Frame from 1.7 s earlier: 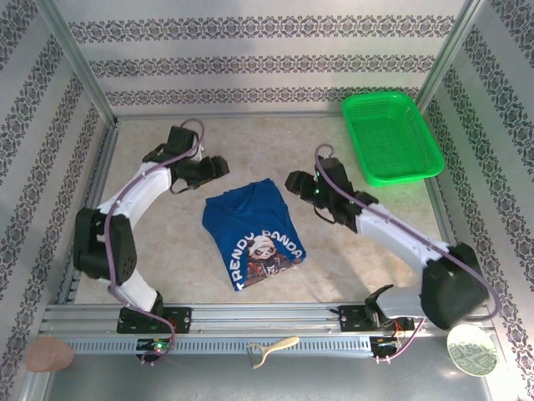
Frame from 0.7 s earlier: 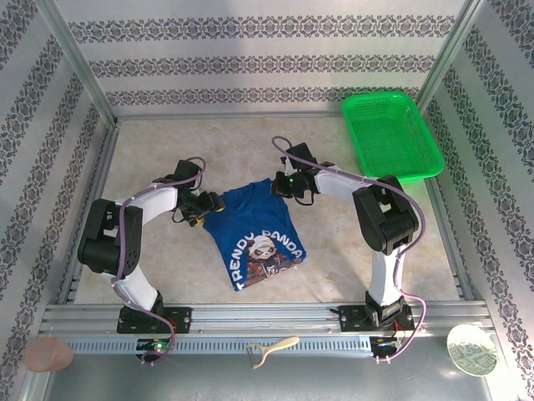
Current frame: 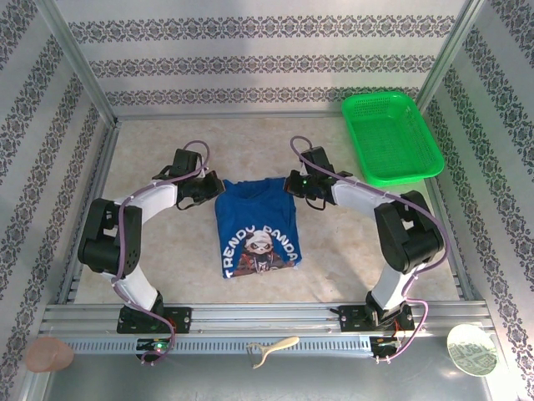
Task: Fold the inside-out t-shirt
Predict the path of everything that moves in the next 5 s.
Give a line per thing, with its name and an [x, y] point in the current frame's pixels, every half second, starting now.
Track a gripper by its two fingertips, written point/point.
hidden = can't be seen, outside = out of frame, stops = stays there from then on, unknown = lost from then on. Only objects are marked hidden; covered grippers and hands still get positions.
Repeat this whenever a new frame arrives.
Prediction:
blue panda t-shirt: [257, 226] [261, 220] [265, 214] [269, 209] [270, 209] [270, 209] [270, 209] [271, 209] [272, 211] [272, 215] [270, 220]
robot's left gripper: [222, 190]/[222, 190] [226, 188]/[226, 188] [217, 180]/[230, 170] [217, 194]/[232, 185] [239, 185]/[239, 185] [237, 183]/[249, 175] [216, 169]/[238, 160] [256, 225]/[278, 222] [260, 230]/[280, 229] [253, 240]/[273, 241] [221, 180]/[243, 174]
robot's right gripper: [288, 186]/[288, 187] [301, 177]/[301, 177] [300, 170]/[300, 170] [302, 172]/[302, 172] [302, 173]/[302, 173] [303, 174]/[303, 174] [304, 174]/[304, 174] [306, 177]/[306, 177] [305, 169]/[306, 169] [309, 172]/[322, 180] [300, 174]/[325, 182]

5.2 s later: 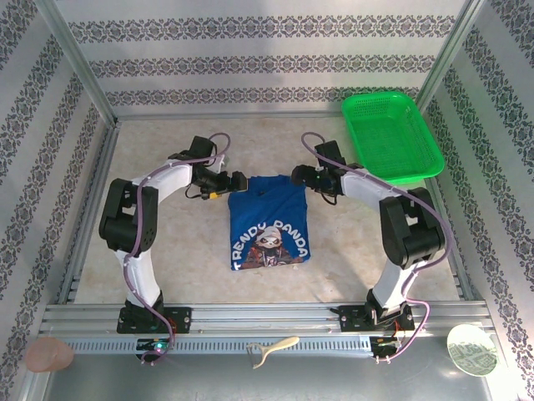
blue panda t-shirt: [269, 221] [269, 221] [269, 221] [270, 221] [270, 220] [271, 206] [272, 170] [274, 178] [275, 203] [274, 198] [274, 198]
robot's left gripper: [222, 194]/[245, 189] [229, 197]/[251, 194] [233, 198]/[246, 196] [244, 199]/[252, 198] [249, 200]/[250, 200] [251, 176]/[252, 176] [247, 120]/[248, 120] [246, 216]/[247, 216] [247, 183]/[248, 183] [240, 183]/[250, 184] [242, 166]/[260, 165]
robot's right gripper: [296, 179]/[319, 186] [287, 186]/[305, 191] [292, 188]/[300, 191] [291, 191]/[292, 191] [296, 193]/[297, 193] [297, 171]/[298, 172] [307, 116]/[307, 116] [307, 222]/[308, 222] [310, 185]/[310, 185] [306, 185]/[315, 191] [300, 183]/[302, 184]

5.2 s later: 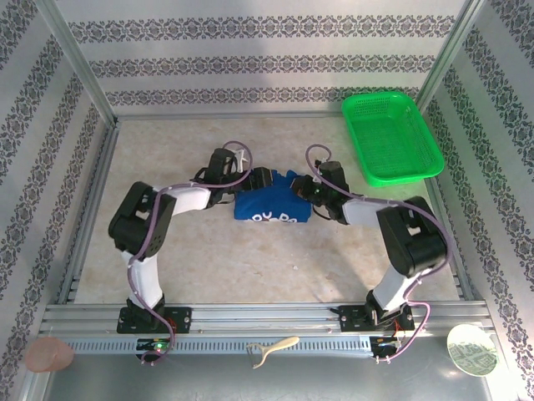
blue panda t-shirt: [274, 198] [272, 190] [273, 190] [273, 189] [273, 189] [261, 185] [201, 168] [170, 164] stops
robot's left gripper: [253, 179]/[270, 176] [247, 169]/[262, 162] [231, 195]/[251, 188] [234, 201]/[253, 194] [243, 195]/[250, 191] [238, 186]/[239, 186] [166, 160]/[166, 159] [129, 160]/[147, 153] [128, 140]/[155, 130] [142, 195]/[173, 191] [150, 195]/[179, 192]
robot's right gripper: [293, 184]/[294, 185] [294, 176]/[298, 180] [312, 167]/[325, 176] [296, 192]/[303, 195] [288, 197]/[293, 201] [314, 171]/[322, 180] [332, 184]/[345, 196] [332, 194]/[346, 207] [350, 184]/[374, 198] [365, 184]/[396, 192] [350, 189]/[380, 192]

